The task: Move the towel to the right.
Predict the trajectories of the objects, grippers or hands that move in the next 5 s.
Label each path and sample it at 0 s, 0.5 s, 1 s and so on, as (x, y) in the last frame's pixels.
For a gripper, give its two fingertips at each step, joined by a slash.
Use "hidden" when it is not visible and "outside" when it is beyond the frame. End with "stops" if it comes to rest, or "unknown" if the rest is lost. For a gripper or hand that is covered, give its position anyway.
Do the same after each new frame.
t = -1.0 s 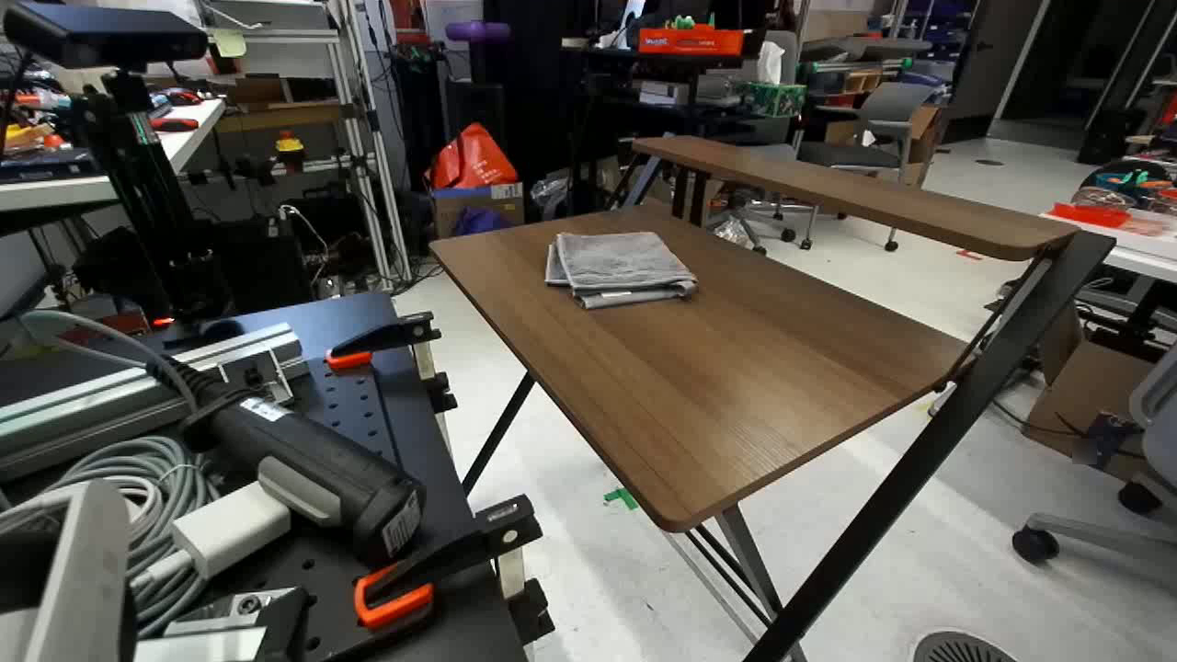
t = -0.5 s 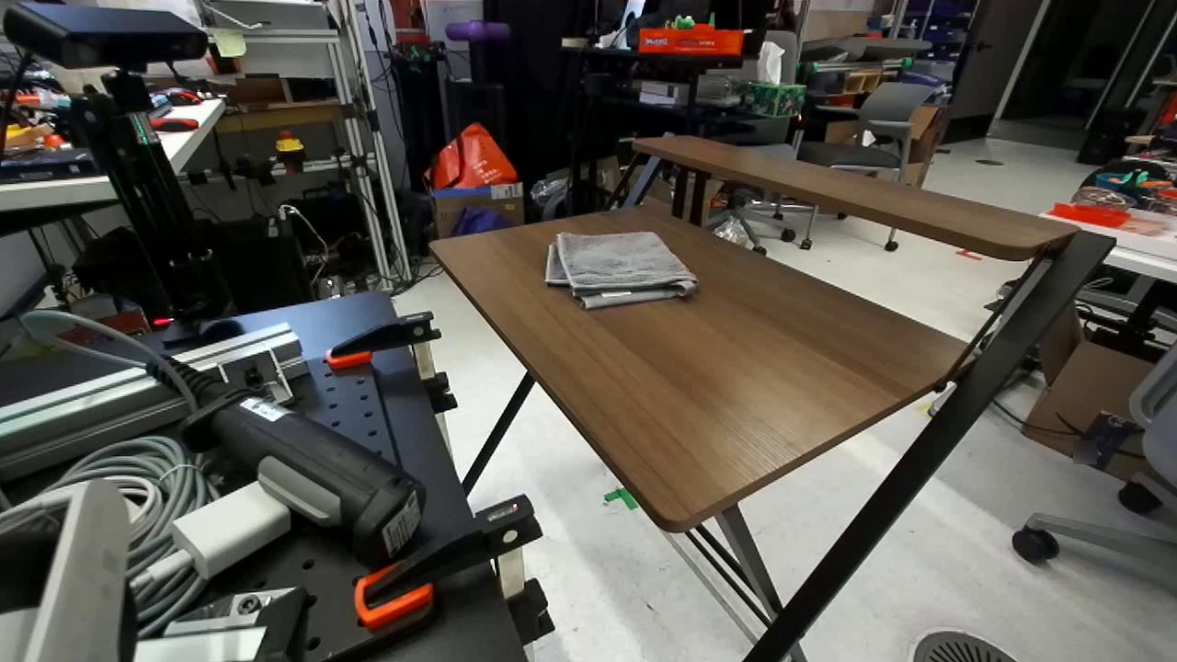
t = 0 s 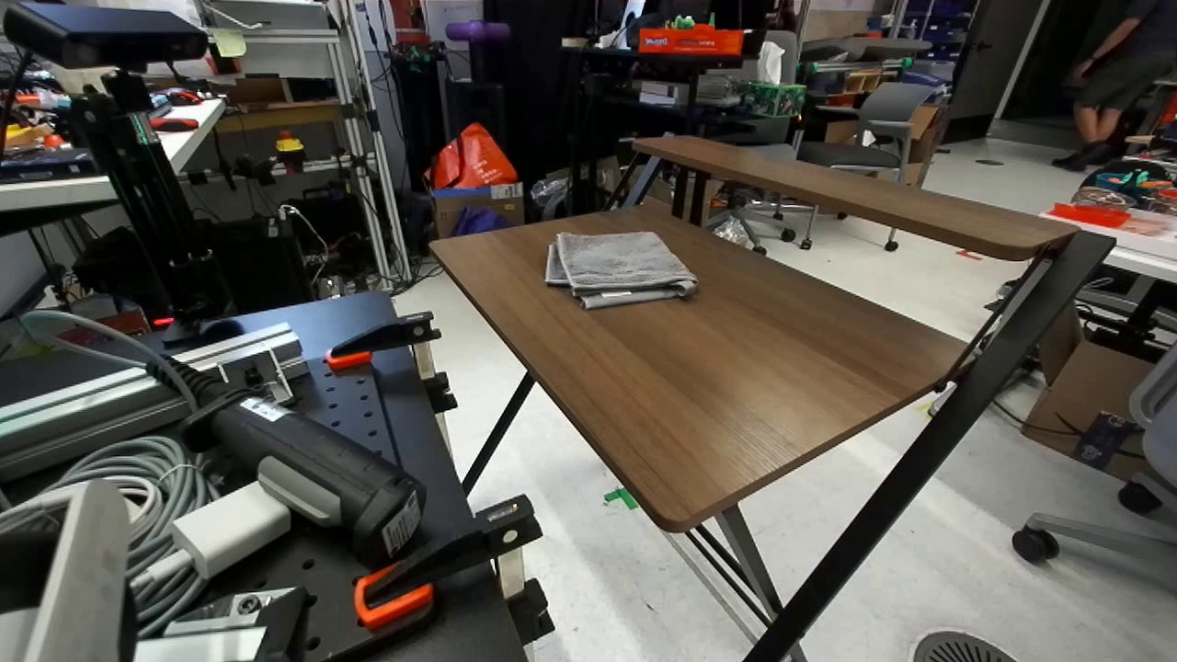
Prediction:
gripper: outside outside outside outside outside outside outside outside outside outside (604, 42)/(555, 15)

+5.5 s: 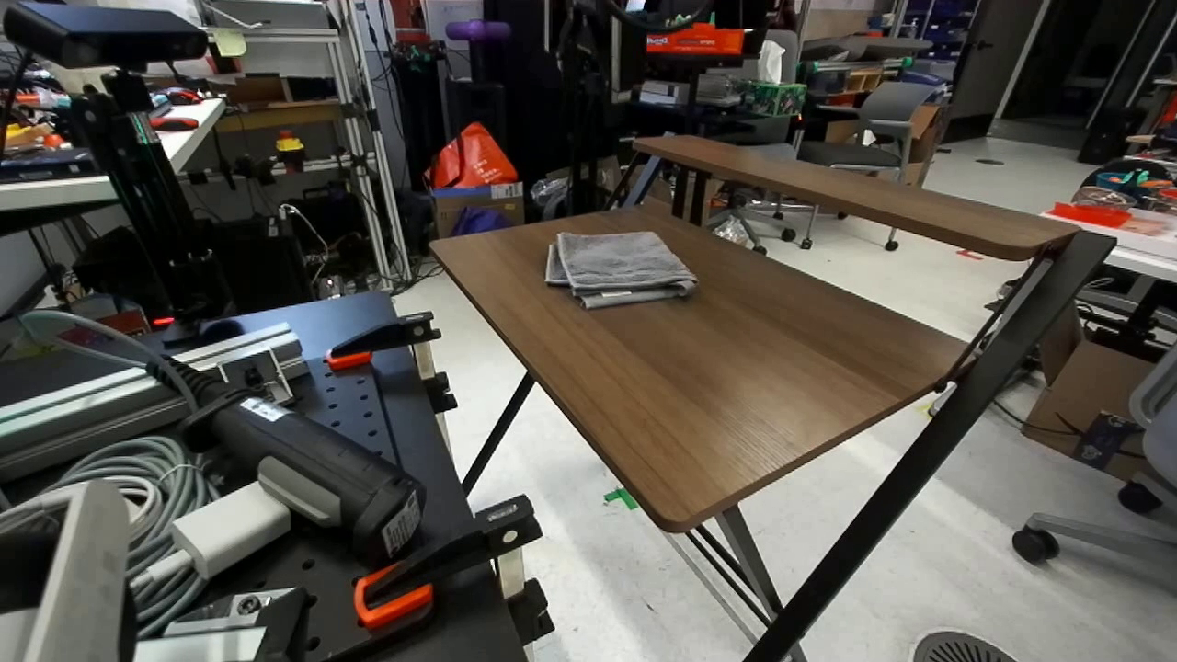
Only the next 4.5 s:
folded gray towel: (620, 267) (620, 267) (620, 267) (620, 267) (623, 268) (649, 282) (694, 317) (736, 363) (753, 383) (750, 383)
gripper: (614, 125)/(574, 100) (631, 198)/(595, 176) (637, 206)/(601, 183) (620, 243)/(586, 220) (614, 274)/(582, 252) (641, 293)/(610, 270) (680, 353)/(651, 322) (723, 407)/(697, 364) (731, 397)/(704, 352) unknown

